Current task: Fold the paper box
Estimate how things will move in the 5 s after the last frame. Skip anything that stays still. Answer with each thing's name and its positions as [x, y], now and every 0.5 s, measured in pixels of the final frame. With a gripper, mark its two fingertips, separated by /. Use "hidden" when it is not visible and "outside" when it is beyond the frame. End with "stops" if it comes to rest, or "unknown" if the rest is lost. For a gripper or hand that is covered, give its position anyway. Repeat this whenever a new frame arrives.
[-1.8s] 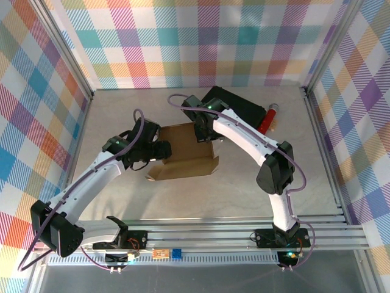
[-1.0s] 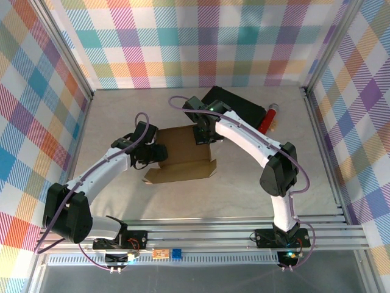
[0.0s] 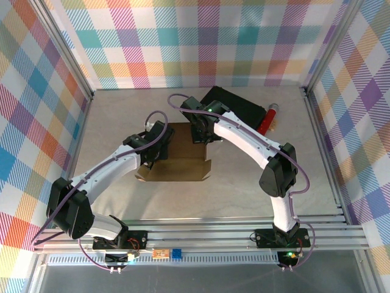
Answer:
brown cardboard box: [177, 151] [181, 145] [184, 138] [187, 135] [187, 138] [185, 146] [186, 148] [183, 149] stops
robot's left gripper: [154, 149]/[154, 149] [144, 132]/[160, 129] [140, 151]/[151, 141] [158, 153]/[169, 141] [164, 150]/[164, 150] [155, 150]/[155, 150] [162, 139]/[162, 139] [166, 129]/[166, 129] [168, 128]/[168, 128] stops
robot's right gripper: [205, 138]/[206, 138] [208, 140]/[208, 140] [219, 137]/[219, 137] [217, 141]/[217, 142] [214, 144]/[214, 144] [199, 138]/[215, 150] [212, 117]/[221, 122] [213, 112]/[219, 118] [211, 121]/[215, 134] [212, 115]/[212, 115] [204, 124]/[204, 125]

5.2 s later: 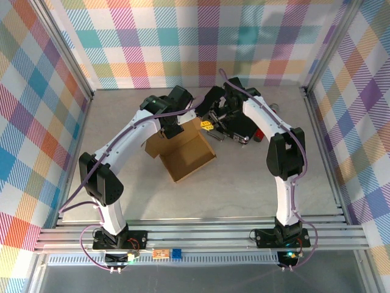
robot's right gripper: [201, 126]/[202, 127] [207, 111]/[212, 119] [200, 114]/[201, 125] [203, 113]/[203, 124] [198, 108]/[198, 118] [194, 114]/[194, 120] [190, 119]/[190, 124] [189, 116]/[190, 127] [223, 101]/[226, 114] [201, 113]/[206, 124] [207, 106]/[211, 118]

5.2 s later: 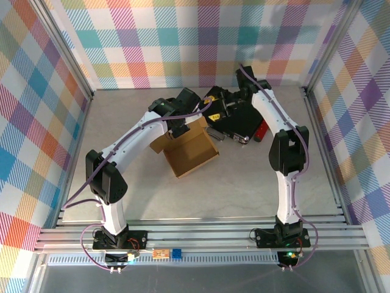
robot's left gripper: [175, 123]/[175, 123] [175, 123]/[175, 123] [177, 123]/[177, 123] [177, 123]/[177, 123] [177, 123]/[177, 123] [177, 123]/[177, 123] [176, 123]/[176, 123] [178, 123]/[178, 123] [179, 121]/[179, 121] [181, 123]/[181, 123] [183, 112]/[194, 126]
robot's right gripper: [205, 105]/[209, 117] [198, 114]/[203, 126] [198, 114]/[202, 126] [208, 101]/[211, 114] [202, 107]/[206, 120] [199, 112]/[203, 125] [197, 113]/[201, 125] [195, 115]/[199, 126] [196, 117]/[199, 126] [197, 121]/[198, 124] [194, 125]/[194, 126]

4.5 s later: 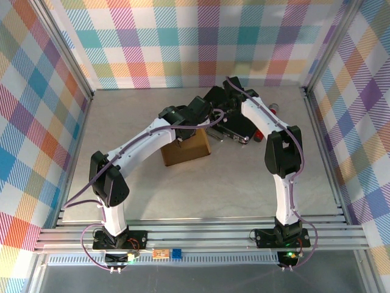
brown cardboard box: [184, 143] [180, 143] [178, 142] [178, 142] [179, 142] [179, 142] [180, 143] [181, 148] [183, 153] [185, 157] [186, 157]
robot's left gripper: [181, 123]/[181, 123] [183, 111]/[194, 126] [118, 133]/[125, 123] [141, 130]/[143, 120] [152, 136]/[154, 126] [156, 131]/[156, 123] [156, 136]/[158, 131] [159, 151]/[161, 147] [160, 157]/[162, 155] [155, 160]/[159, 156] [157, 163]/[162, 158]
robot's right gripper: [197, 121]/[198, 124] [194, 125]/[194, 126] [196, 125]/[196, 125] [196, 124]/[196, 124] [196, 123]/[196, 123] [195, 123]/[195, 123] [196, 125]/[196, 125] [197, 136]/[197, 136] [199, 142]/[199, 142] [201, 144]/[201, 144] [201, 145]/[202, 146]

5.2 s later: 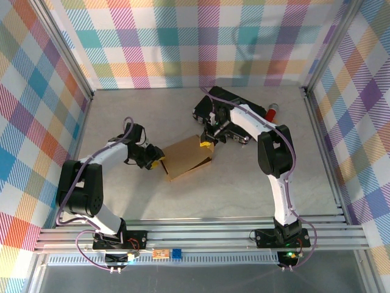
brown cardboard box: [186, 157] [187, 159] [189, 160] [188, 160] [188, 161] [186, 162] [185, 154] [185, 149] stops
robot's left gripper: [159, 164]/[164, 159] [163, 163]/[166, 161] [163, 163]/[166, 161] [164, 162]/[165, 161] [162, 162]/[162, 162] [160, 163]/[160, 163] [148, 167]/[158, 159] [152, 159]/[157, 143] [168, 155]/[168, 141] [171, 151]/[170, 143] [170, 152]/[169, 143]
robot's right gripper: [201, 146]/[202, 147] [206, 151]/[215, 152] [209, 154]/[219, 155] [207, 151]/[220, 154] [204, 144]/[216, 149] [196, 154]/[206, 160] [195, 151]/[199, 156] [200, 139]/[204, 146] [200, 142]/[204, 149] [200, 140]/[205, 149] [199, 138]/[206, 150]

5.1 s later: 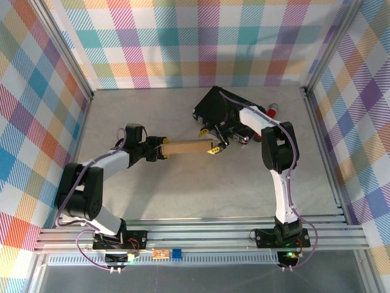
brown cardboard box: [186, 147] [175, 153] [170, 155] [168, 155] [167, 154] [167, 153] [166, 152] [165, 151] [163, 148] [161, 145] [160, 143]
robot's left gripper: [169, 152]/[169, 143] [157, 161]/[156, 153] [152, 166]/[152, 157] [151, 165]/[151, 156] [151, 165]/[151, 156] [151, 164]/[151, 156] [152, 162]/[151, 154] [152, 163]/[151, 154] [154, 160]/[152, 152] [155, 159]/[152, 149] [140, 164]/[135, 148]
robot's right gripper: [200, 137]/[208, 150] [220, 124]/[228, 128] [204, 153]/[208, 147] [197, 149]/[200, 142] [196, 145]/[196, 145] [195, 143]/[195, 143] [193, 142]/[193, 142] [192, 140]/[192, 140] [192, 137]/[192, 137] [188, 129]/[188, 129] [181, 126]/[181, 126]

